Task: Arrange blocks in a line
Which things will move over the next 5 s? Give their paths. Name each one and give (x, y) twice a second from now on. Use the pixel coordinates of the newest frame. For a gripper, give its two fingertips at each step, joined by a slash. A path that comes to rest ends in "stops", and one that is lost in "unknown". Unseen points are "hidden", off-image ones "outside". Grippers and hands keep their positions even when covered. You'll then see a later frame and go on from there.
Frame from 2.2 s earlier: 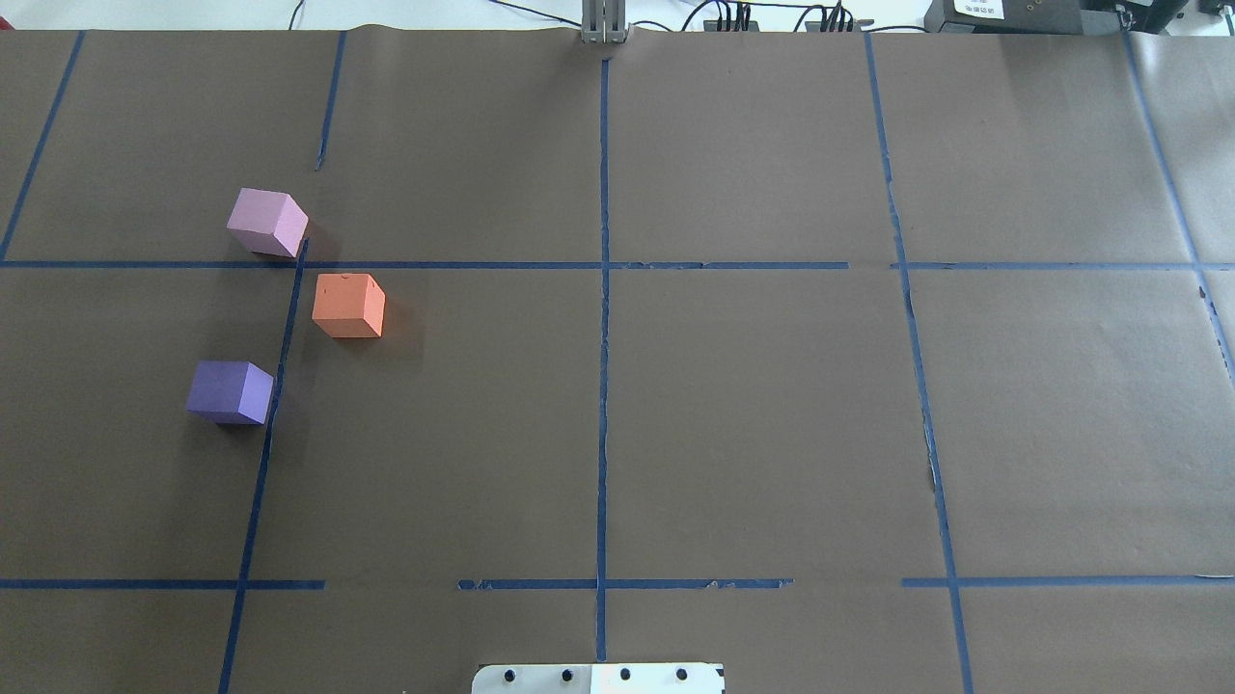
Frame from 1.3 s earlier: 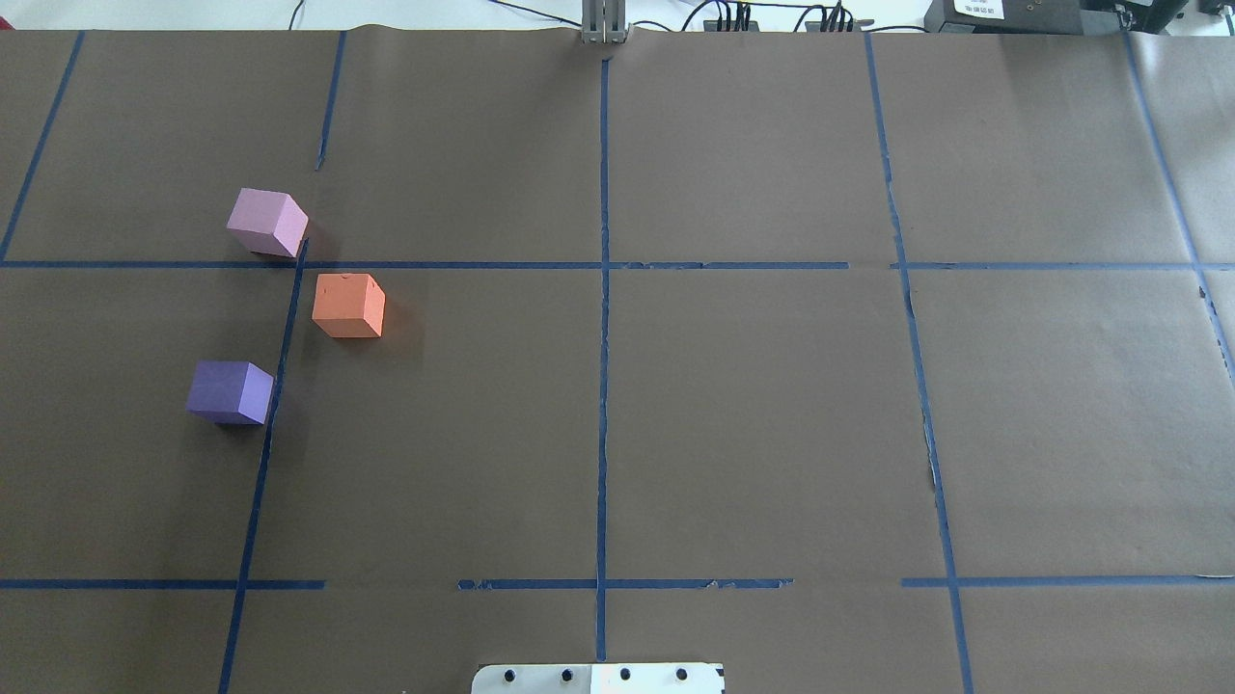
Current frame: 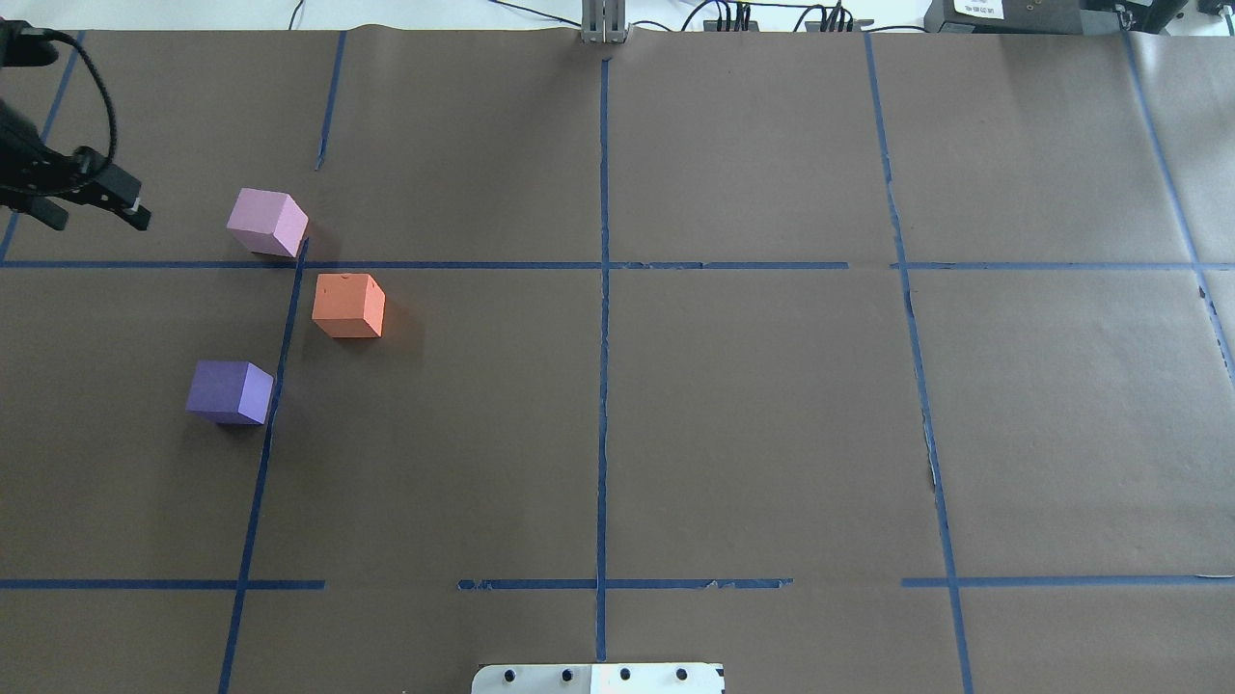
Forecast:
orange block: (349, 305) (349, 305) (349, 305) (349, 305) (349, 305) (349, 305) (351, 306) (314, 267) (254, 250) (202, 266) (216, 272)
robot's left gripper: (70, 224)/(147, 226) (236, 272)/(310, 267) (259, 280)/(335, 273) (289, 291)/(362, 285) (298, 298)/(369, 292) (310, 304)/(379, 299) (318, 315)/(383, 310) (318, 287)/(363, 284) (224, 253)/(271, 255) (176, 270)/(224, 273) (194, 277)/(239, 280)

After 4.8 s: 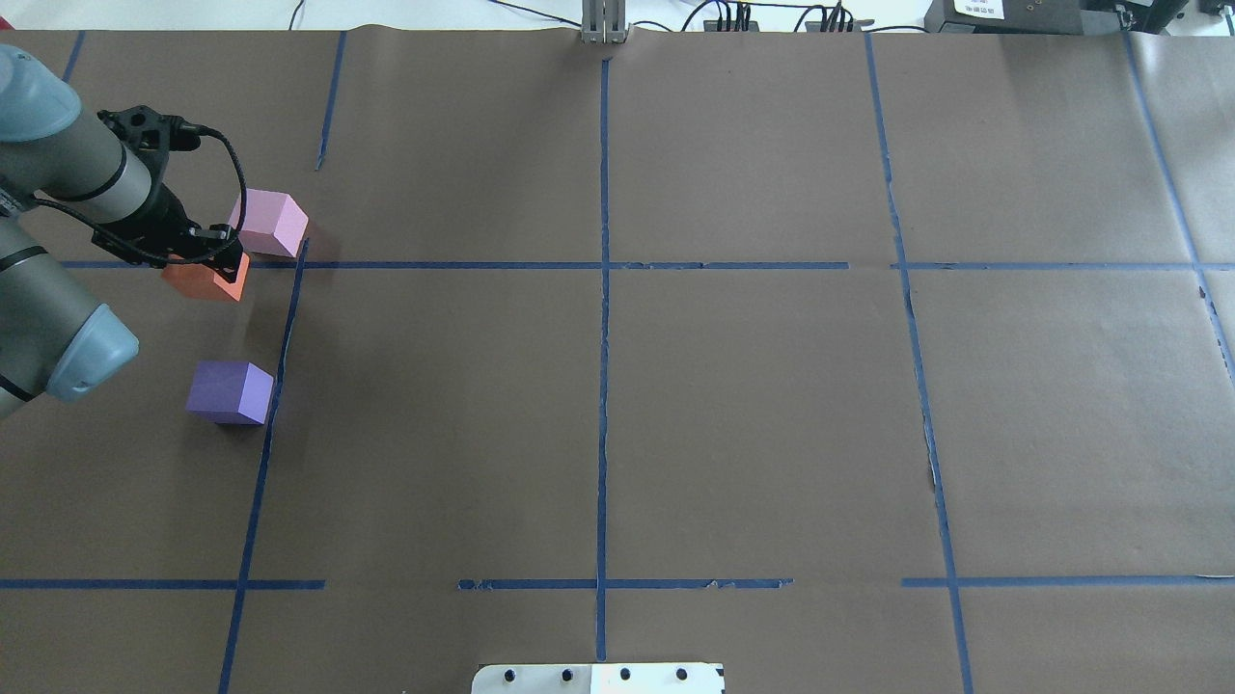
orange block: (206, 268) (227, 277) (239, 289) (246, 296) stops
robot's left gripper: (184, 273)/(230, 277) (207, 283)/(251, 285) (221, 296)/(264, 298) (225, 304)/(267, 305) (227, 306)/(269, 307) (226, 307)/(273, 308) (213, 304)/(280, 306) (212, 292)/(280, 294) (163, 247)/(239, 246) (56, 168)/(139, 172) outside

